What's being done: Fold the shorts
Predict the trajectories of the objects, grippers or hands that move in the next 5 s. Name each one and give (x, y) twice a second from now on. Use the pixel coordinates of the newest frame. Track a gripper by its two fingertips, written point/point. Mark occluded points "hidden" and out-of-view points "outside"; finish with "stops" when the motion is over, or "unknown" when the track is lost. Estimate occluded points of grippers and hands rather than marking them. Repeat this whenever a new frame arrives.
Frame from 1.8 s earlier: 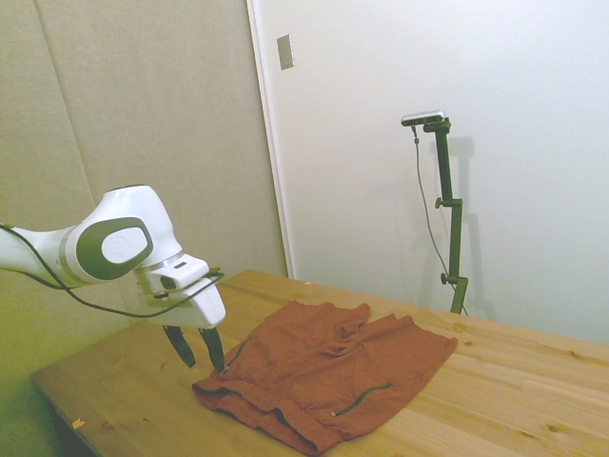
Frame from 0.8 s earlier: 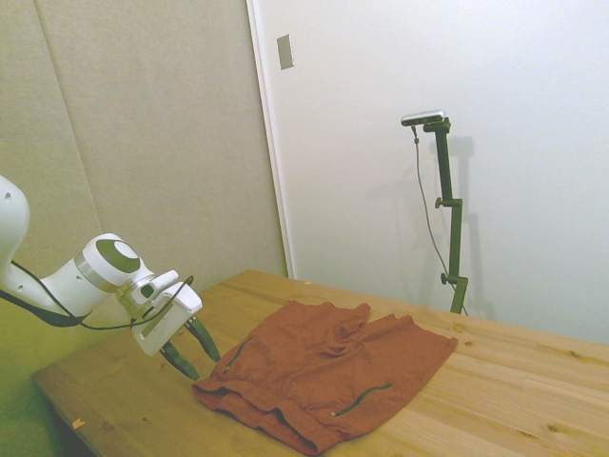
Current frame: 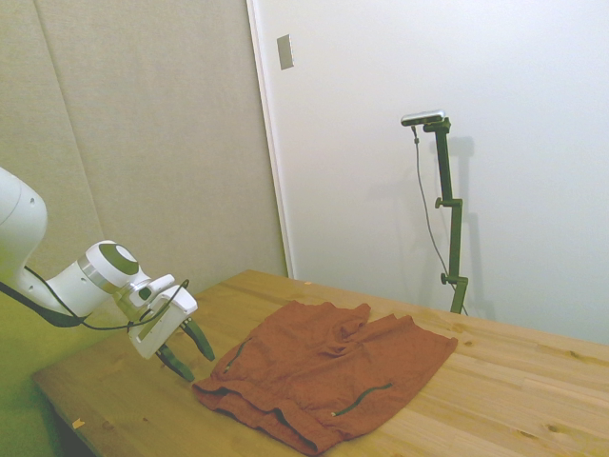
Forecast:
gripper: (210, 356)/(192, 374) (210, 363)/(192, 382) (213, 367)/(196, 386) (212, 380)/(201, 392) (207, 388)/(203, 393) (202, 388)/(202, 388) (204, 360)/(204, 360) (217, 347)/(217, 347) (255, 381)/(255, 381) (294, 408)/(294, 408) (320, 433)/(312, 425)

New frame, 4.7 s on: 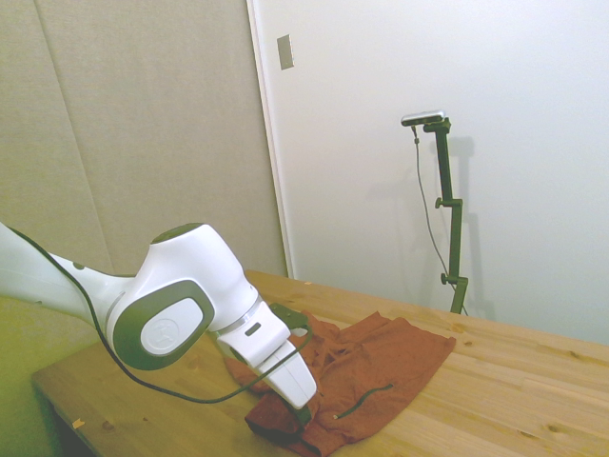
gripper: (302, 416)/(302, 416) (334, 429)/(321, 419) (266, 322)/(246, 337) (255, 326)/(237, 348) (225, 322)/(210, 347) (228, 341)/(212, 364) (258, 334)/(242, 358) (259, 331)/(242, 354) (255, 337)/(243, 352) (249, 346)/(246, 349) (253, 338)/(253, 338)

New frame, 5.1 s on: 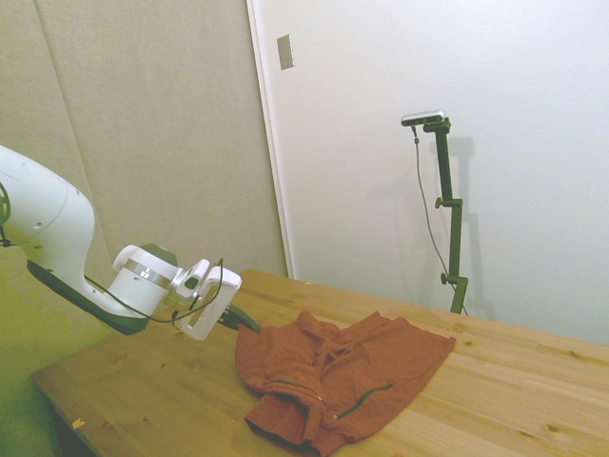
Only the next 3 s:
rust-orange shorts: (336, 376) (342, 376) (348, 376) (351, 377) (352, 381) stops
gripper: (258, 328)/(258, 328) (306, 310)/(306, 310) (358, 300)/(358, 300) (401, 273)/(401, 273) (420, 276)/(419, 278) (418, 285)/(408, 292) (296, 311)/(276, 309)

